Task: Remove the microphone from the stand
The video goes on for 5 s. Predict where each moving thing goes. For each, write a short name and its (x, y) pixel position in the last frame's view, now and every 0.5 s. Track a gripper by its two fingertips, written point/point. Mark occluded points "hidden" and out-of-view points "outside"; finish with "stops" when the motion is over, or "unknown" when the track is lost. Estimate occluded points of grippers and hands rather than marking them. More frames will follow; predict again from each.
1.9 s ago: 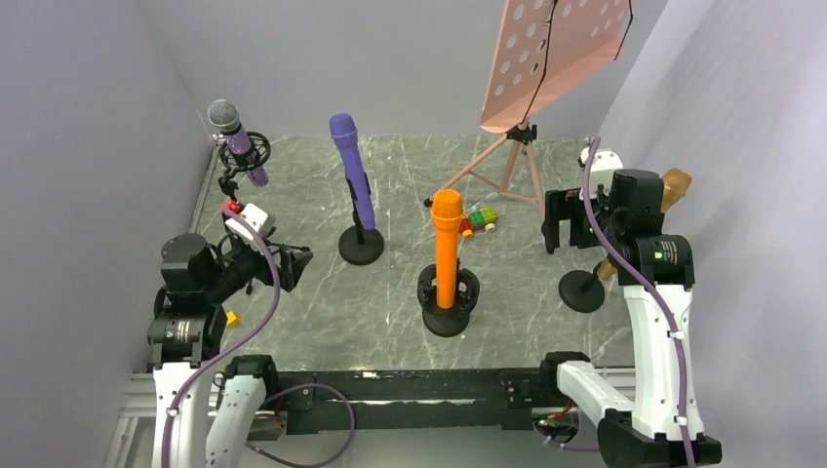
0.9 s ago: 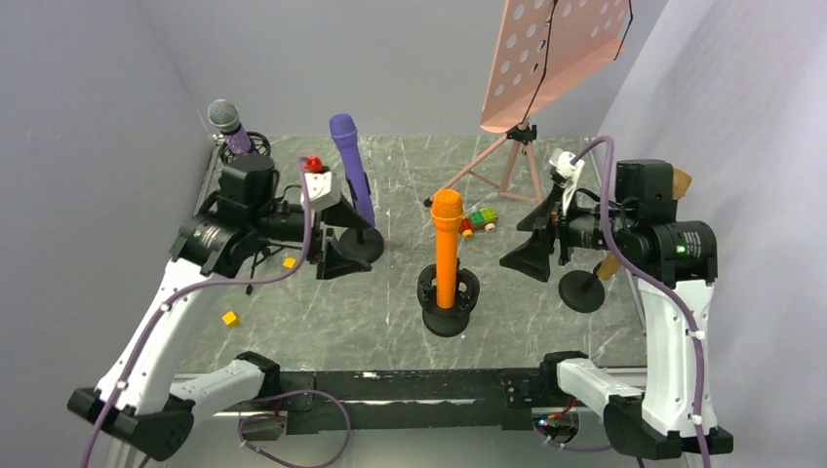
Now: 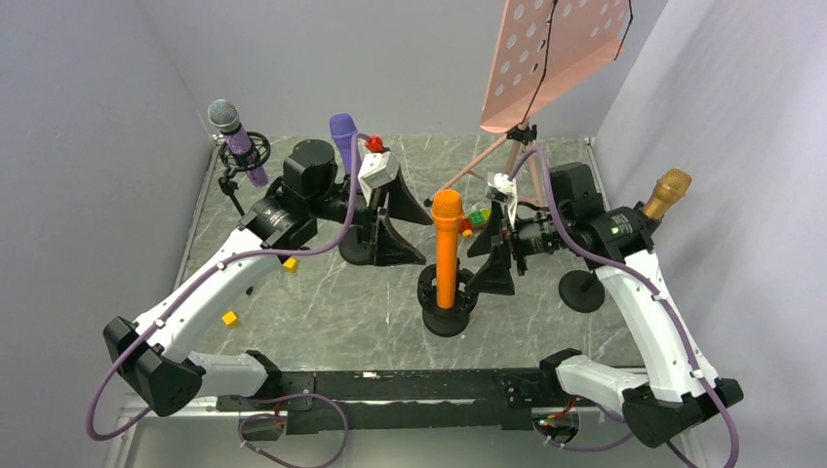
orange microphone: (447, 249) (443, 249) (445, 249) (448, 251) (451, 244) (433, 186) (374, 169) (330, 219) hidden hidden hidden
black round-base stand with shock mount: (447, 300) (443, 301) (443, 301) (443, 301) (443, 301) (433, 305) (429, 306) (429, 306) (436, 292) (446, 273) (455, 255)
robot's left gripper: (432, 223)/(427, 259) (451, 235)/(444, 267) (456, 241)/(449, 264) (466, 246)/(461, 262) (470, 245)/(465, 258) (465, 185)/(459, 201) (403, 169)/(400, 190) (345, 206)/(349, 223) (306, 260)/(314, 275) (259, 292)/(271, 303) (224, 306)/(239, 312)
robot's right gripper: (464, 287)/(467, 254) (452, 293)/(452, 259) (447, 289)/(446, 257) (447, 291)/(447, 268) (446, 288)/(446, 268) (442, 273)/(444, 247) (449, 287)/(452, 257) (446, 298)/(443, 263) (440, 298)/(438, 276) (460, 250)/(466, 234) (464, 254)/(484, 219)

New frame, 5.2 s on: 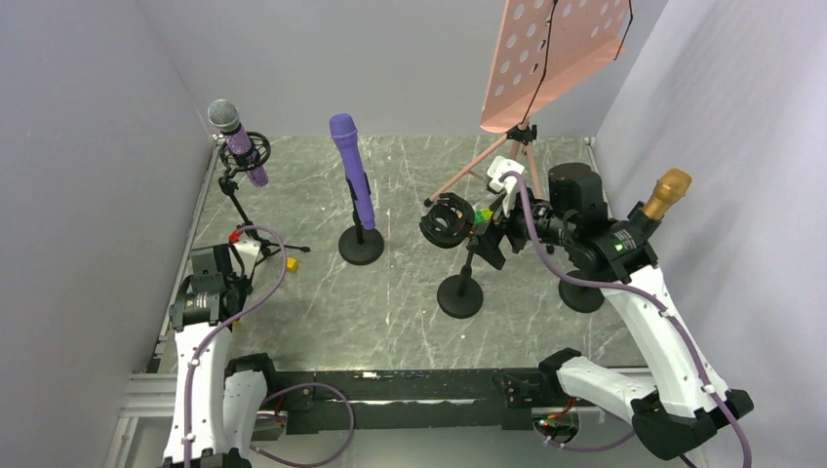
glittery purple microphone with silver head: (238, 141) (238, 141) (242, 137) (281, 122) (323, 149) (323, 149) (323, 149) (323, 149) (324, 150) (328, 157) (332, 165)
black tripod microphone stand: (251, 212) (251, 212) (253, 210) (271, 195) (292, 197) (292, 197) (292, 197) (292, 197) (292, 198) (291, 204) (290, 210)
robot's left gripper: (212, 303)/(228, 307) (198, 297)/(213, 299) (204, 286)/(219, 287) (214, 295)/(232, 296) (206, 300)/(236, 300) (211, 304)/(248, 306) (218, 254)/(257, 262) (274, 142)/(297, 152) (292, 155)/(313, 163) (303, 165)/(314, 169) (313, 170)/(314, 170)
robot's right gripper: (467, 246)/(489, 208) (477, 247)/(500, 209) (481, 247)/(503, 209) (486, 245)/(510, 208) (487, 245)/(511, 209) (488, 249)/(511, 213) (483, 247)/(506, 211) (479, 237)/(502, 201) (490, 240)/(516, 204) stops

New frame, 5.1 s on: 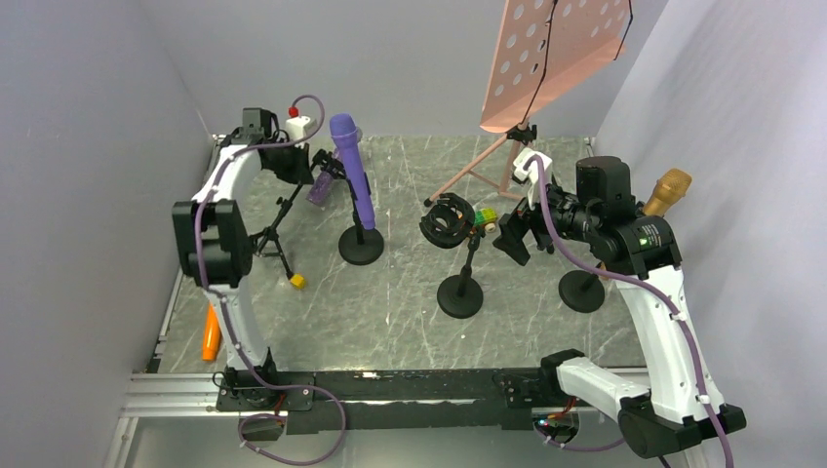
glittery purple microphone with silver head: (333, 167) (328, 103) (320, 73) (304, 78) (290, 86) stops
black tripod microphone stand: (289, 212) (301, 173) (309, 148) (303, 151) (297, 159) stops
robot's left gripper: (313, 180)/(314, 180) (311, 135)/(312, 136) (310, 114)/(311, 114) (306, 126)/(307, 126) (287, 145)/(306, 154) (259, 154)/(294, 169) (274, 204)/(309, 225) (311, 238)/(330, 269) (356, 253)/(361, 292) (421, 267)/(424, 299) (452, 264)/(456, 293)
robot's right gripper: (494, 241)/(520, 208) (499, 242)/(524, 209) (507, 251)/(532, 219) (508, 251)/(533, 220) (506, 250)/(529, 220) (505, 250)/(529, 219) (489, 257)/(509, 222) (457, 248)/(476, 213) (459, 242)/(468, 232) (465, 240)/(476, 235) (465, 255)/(474, 250)

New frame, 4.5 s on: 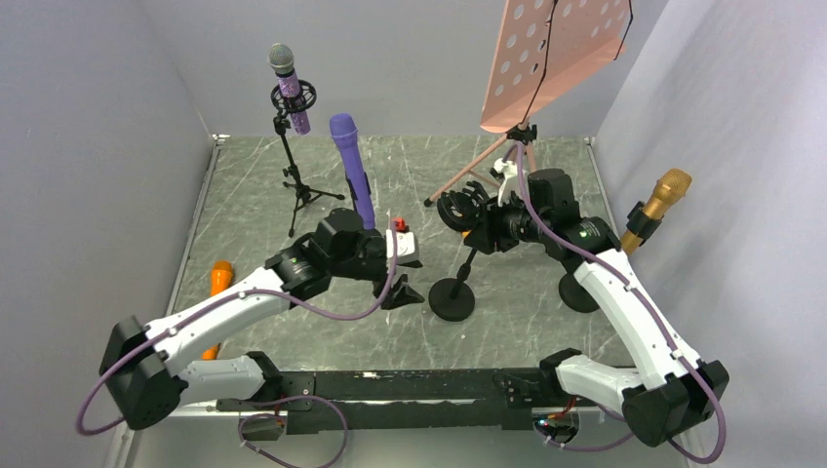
black round-base stand with shock mount: (461, 251) (464, 261) (466, 267) (469, 265) (465, 262) (438, 259) (429, 273) (429, 281) (425, 274) (422, 275) (421, 282)
robot's left gripper: (421, 267)/(424, 299) (452, 264)/(456, 293) (469, 273)/(469, 295) (473, 280)/(475, 292) (474, 293)/(474, 295) (421, 276)/(421, 284) (403, 285)/(403, 318) (423, 291)/(424, 315) (428, 294)/(428, 301) (412, 285)/(414, 293) (404, 270)/(406, 298)
robot's right gripper: (465, 241)/(476, 235) (465, 255)/(474, 250) (470, 254)/(479, 251) (475, 245)/(484, 244) (477, 244)/(486, 243) (465, 254)/(473, 259) (463, 260)/(470, 265) (459, 275)/(464, 271) (458, 272)/(464, 269) (451, 272)/(456, 279) (460, 280)/(465, 276)

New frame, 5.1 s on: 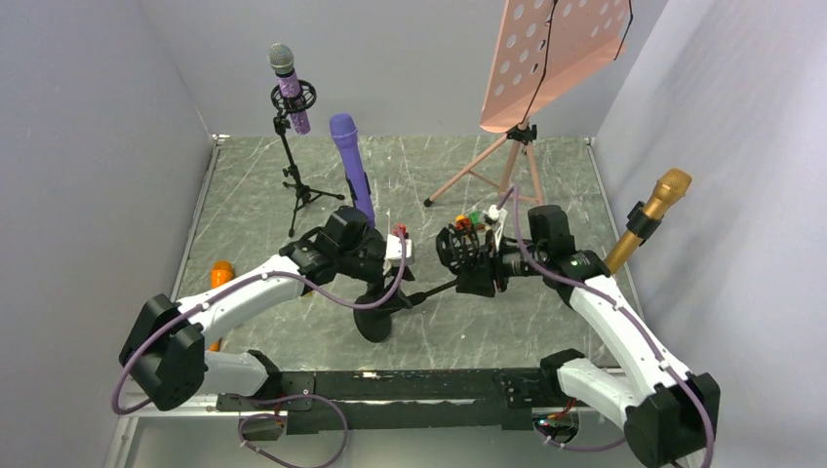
black round-base stand with shock mount: (421, 283) (415, 282) (420, 277) (425, 273) (426, 270) (427, 268) (428, 266) (430, 268) (426, 263) (439, 254) (455, 253)
robot's left gripper: (413, 280)/(412, 306) (425, 302)/(424, 306) (422, 284)/(424, 292) (419, 281)/(421, 308) (418, 286)/(416, 309) (422, 279)/(423, 282) (420, 270)/(426, 292) (419, 278)/(421, 303) (430, 281)/(430, 284) (429, 265)/(437, 291) (432, 258)/(436, 294)
robot's right gripper: (457, 287)/(461, 278) (454, 289)/(458, 277) (457, 273)/(462, 279) (461, 271)/(467, 275) (453, 283)/(458, 270) (456, 266)/(464, 261) (461, 259)/(468, 262) (464, 276)/(468, 265) (458, 268)/(464, 260) (465, 250)/(473, 254) (480, 253)/(485, 243)

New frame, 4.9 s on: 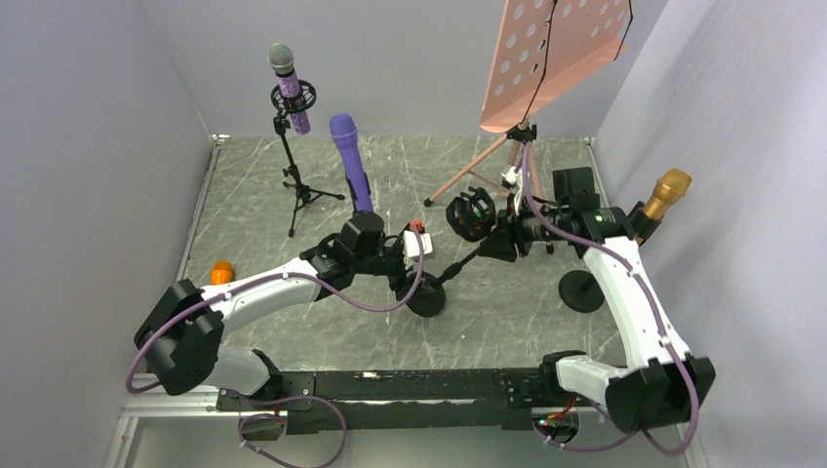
black round-base stand with shock mount: (454, 252) (464, 262) (463, 256) (465, 249) (467, 242) (468, 239) (460, 240) (452, 238) (441, 221) (430, 204) (427, 198)
robot's left gripper: (429, 259)/(434, 290) (452, 266)/(452, 299) (473, 276)/(472, 296) (471, 273)/(473, 282) (453, 254)/(464, 291) (429, 244)/(437, 285) (412, 235)/(421, 274) (398, 229)/(409, 266) (388, 227)/(399, 262) (368, 203)/(382, 237) (331, 198)/(351, 232)
robot's right gripper: (479, 251)/(485, 241) (483, 261)/(488, 248) (486, 259)/(492, 248) (484, 252)/(494, 248) (481, 242)/(491, 243) (484, 239)/(495, 232) (477, 234)/(488, 224) (466, 251)/(476, 241) (466, 255)/(476, 246) (435, 207)/(445, 200) (422, 198)/(441, 185)

